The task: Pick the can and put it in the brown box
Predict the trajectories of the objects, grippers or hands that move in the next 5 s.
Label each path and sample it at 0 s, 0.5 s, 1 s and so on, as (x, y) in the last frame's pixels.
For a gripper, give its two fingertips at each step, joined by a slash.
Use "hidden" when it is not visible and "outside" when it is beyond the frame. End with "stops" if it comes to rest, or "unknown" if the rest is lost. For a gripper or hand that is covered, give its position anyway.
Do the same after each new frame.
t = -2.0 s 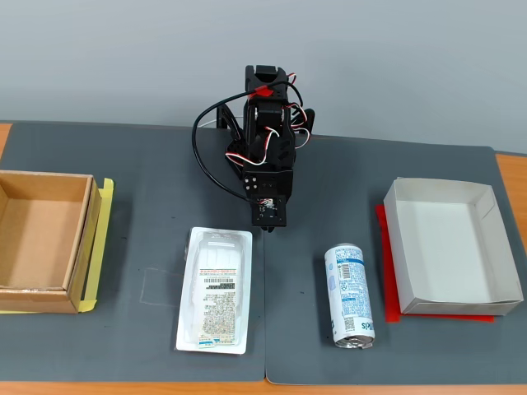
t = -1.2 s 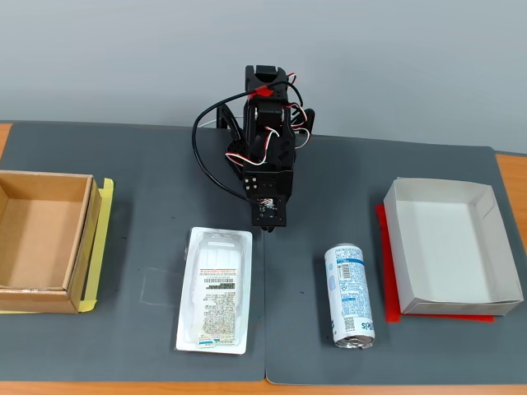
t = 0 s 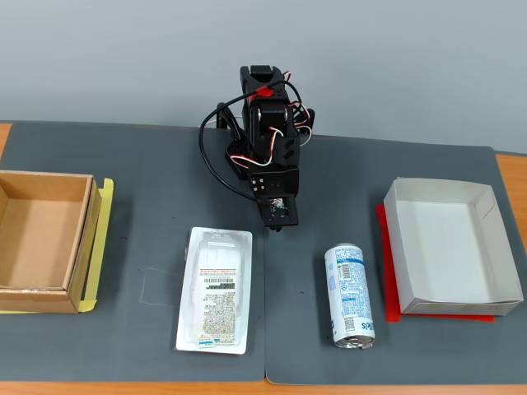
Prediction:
gripper: (275, 231)/(275, 231) (277, 227)/(277, 227) (285, 226)/(285, 226) (315, 241)/(315, 241) (346, 263)/(346, 263) (350, 275)/(339, 275) (367, 274)/(316, 278) (380, 285)/(330, 291) (378, 290)/(328, 296) (373, 297)/(326, 302) (372, 302)/(325, 307)

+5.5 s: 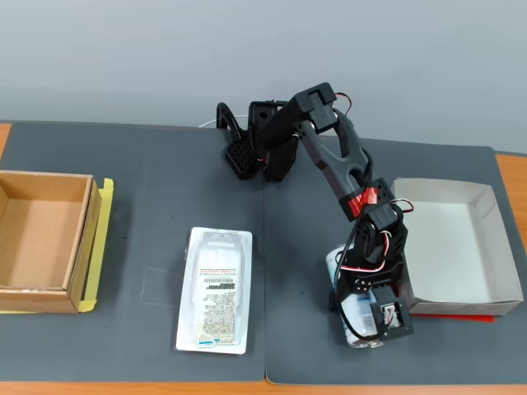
white and blue drink can: (355, 296) (355, 298) (352, 280) (241, 244) (129, 207) (35, 183) (15, 203) (4, 213) (18, 223) (38, 236) (34, 236)
gripper: (373, 304)/(341, 307) (371, 304)/(349, 306) (370, 290)/(346, 291) (310, 262)/(284, 265) (165, 213)/(138, 205) (38, 192)/(13, 176) (15, 214)/outside (21, 227)/outside (25, 225)/outside (66, 210)/(61, 207) (138, 197)/(138, 197)

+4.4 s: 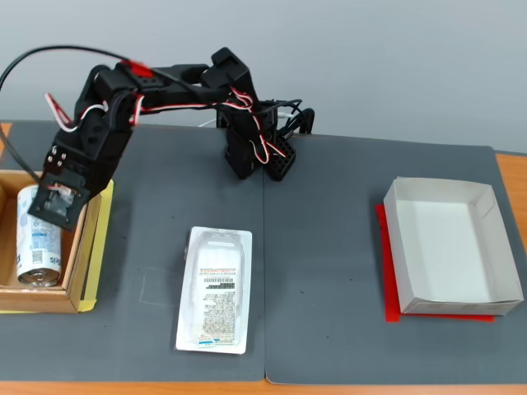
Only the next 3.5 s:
gripper: (63, 215)/(50, 208) (118, 195)/(117, 195) (204, 213)/(204, 213) (234, 221)/(234, 221) (261, 237)/(261, 237) (268, 244)/(267, 244) (264, 232)/(264, 232) (265, 232)/(265, 232)

